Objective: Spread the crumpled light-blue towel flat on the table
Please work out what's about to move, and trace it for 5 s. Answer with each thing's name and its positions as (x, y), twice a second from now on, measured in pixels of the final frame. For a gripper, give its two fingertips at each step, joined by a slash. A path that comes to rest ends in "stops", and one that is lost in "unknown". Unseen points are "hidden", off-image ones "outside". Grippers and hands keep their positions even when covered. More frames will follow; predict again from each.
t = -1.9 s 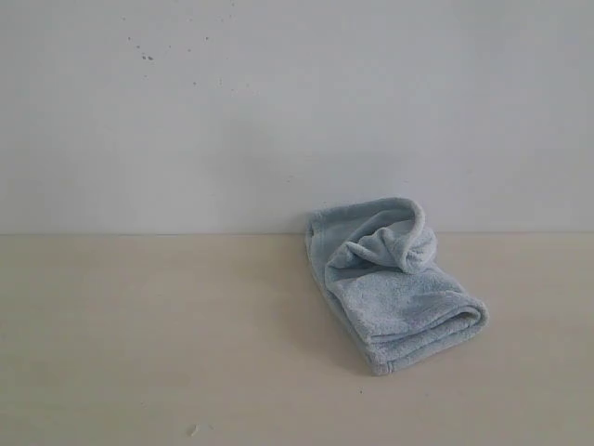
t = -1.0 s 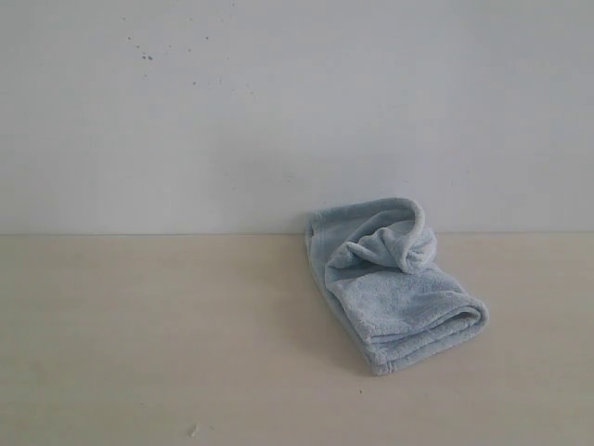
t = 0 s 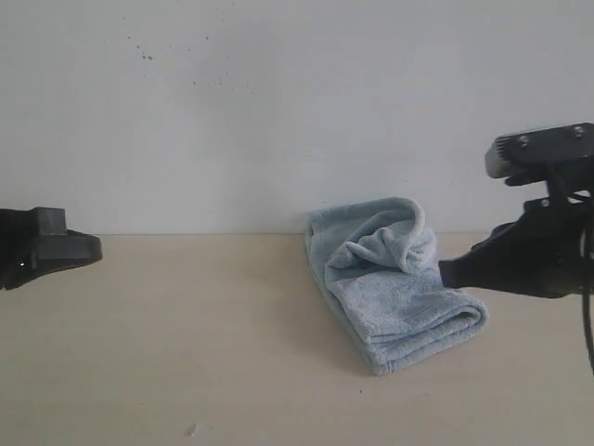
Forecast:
light-blue towel: (394, 286) (394, 286) (394, 286) (394, 286) (395, 275) (406, 268) (432, 292) (448, 318) (421, 353) (417, 381) (414, 388)
robot's left gripper: (103, 250)/(106, 249) (119, 260)/(122, 260) (138, 271)/(141, 271) (141, 271)/(144, 271) (153, 269)/(156, 269) (178, 261)/(180, 262) (232, 251)/(246, 261) (312, 327)/(325, 380) (324, 324)/(338, 378) (324, 320)/(339, 371) (325, 313)/(341, 360)
robot's right gripper: (475, 254)/(476, 254) (408, 215)/(411, 214) (376, 232)/(409, 231) (387, 244)/(401, 245) (416, 200)/(417, 200) (485, 105)/(487, 105) (470, 84)/(471, 83) (440, 146)/(441, 145) (318, 193)/(355, 186) (401, 278)/(440, 251) (462, 441)/(493, 396)

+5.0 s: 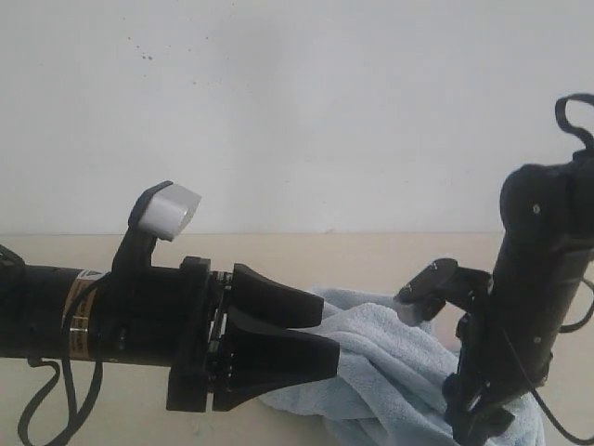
light-blue towel: (414, 388) (414, 388) (414, 388) (414, 388) (414, 388) (414, 388) (414, 388) (414, 388) (410, 383) (446, 345) (476, 315)
robot's left gripper: (325, 313)/(341, 360) (324, 313)/(341, 359) (328, 313)/(342, 355) (328, 314)/(342, 357) (328, 314)/(342, 357) (328, 314)/(342, 357) (328, 316)/(342, 360) (328, 318)/(342, 359) (328, 320)/(342, 359) (257, 280)/(275, 320) (239, 254)/(262, 329)
robot's right gripper: (462, 441)/(493, 396) outside/(530, 434) outside/(523, 442) outside outside outside outside outside outside outside outside

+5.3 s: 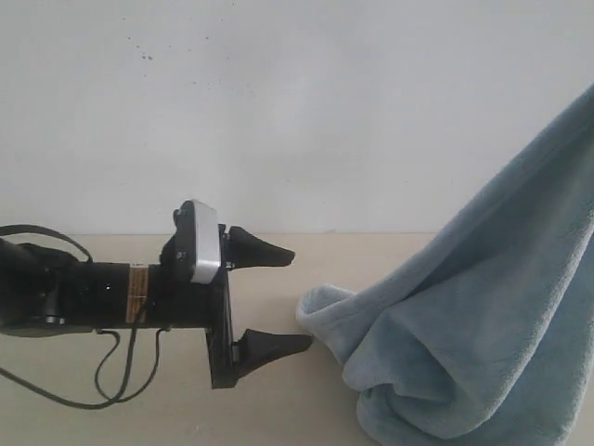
light-blue towel: (481, 309) (481, 306) (481, 302) (481, 301) (476, 296) (411, 234) (325, 169) (325, 209) (345, 290) (379, 380) (375, 377)
robot's left gripper: (296, 261)/(311, 341) (309, 273)/(319, 345) (312, 298)/(318, 364) (314, 329)/(315, 341) (313, 282)/(313, 286) (250, 125)/(251, 129) outside outside outside (194, 211)/(196, 215) (200, 230)/(202, 233)
robot's right gripper: outside outside outside outside outside outside outside outside outside outside (592, 205)/outside

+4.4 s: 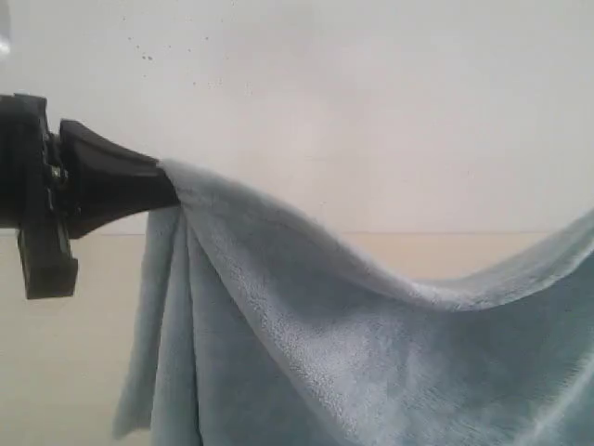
light-blue towel: (381, 381) (376, 378) (372, 375) (365, 372) (357, 370) (360, 379) (360, 381) (360, 381) (360, 381) (360, 381) (369, 384)
robot's left gripper: (183, 181)/(185, 185) (200, 241)/(202, 245) (196, 221)/(206, 240) (160, 179)/(210, 218) (165, 197)/(184, 216) (154, 199)/(209, 253) (127, 257)/(182, 305) (107, 277)/(160, 314) (128, 330)/(132, 332) (138, 319)/(141, 321) (139, 317)/(143, 319)
robot's right gripper: outside outside (536, 196)/(537, 194) (487, 215)/(510, 193) (481, 224)/(552, 180) (465, 235)/(534, 192) (431, 259)/(504, 233) (469, 277)/(491, 270) (527, 364)/(528, 364) (564, 412)/(565, 412) outside

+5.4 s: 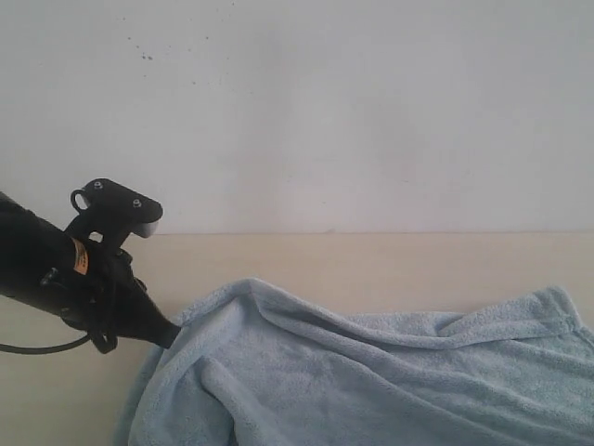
robot's left gripper: (142, 314)/(145, 316) (145, 313)/(148, 314) (145, 313)/(148, 314) (145, 313)/(148, 314) (145, 313)/(148, 314) (140, 352)/(143, 355) (124, 365)/(126, 368) (133, 386)/(135, 388) (159, 396)/(161, 398) (151, 406)/(154, 408) (151, 352)/(153, 354)
robot's right gripper: outside (492, 399)/(493, 399) (486, 396)/(488, 395) (486, 407)/(487, 407) (489, 368)/(490, 368) (491, 321)/(492, 321) (331, 394)/(332, 393) outside outside stops

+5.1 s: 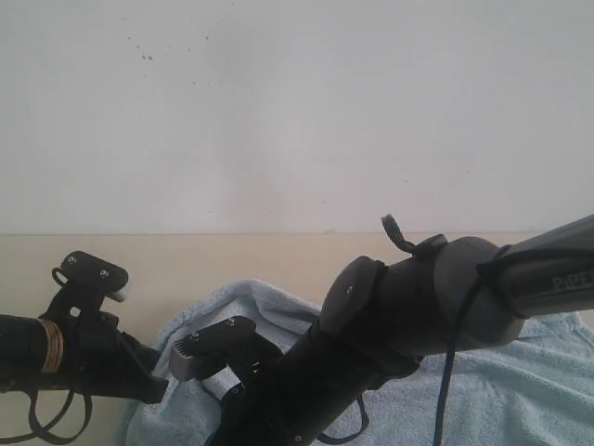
light-blue towel: (388, 388) (388, 388) (388, 388) (385, 388) (374, 387) (374, 387) (374, 387) (372, 386) (367, 386) (362, 383) (357, 381)
robot's left gripper: (155, 358)/(157, 360) (146, 383)/(149, 384) (145, 388)/(148, 389) (146, 381)/(149, 382) (121, 316)/(123, 317) (105, 323)/(108, 324) (124, 362)/(127, 364) (130, 388)/(133, 391) (122, 365)/(124, 367) (127, 351)/(129, 352) (98, 318)/(100, 319)

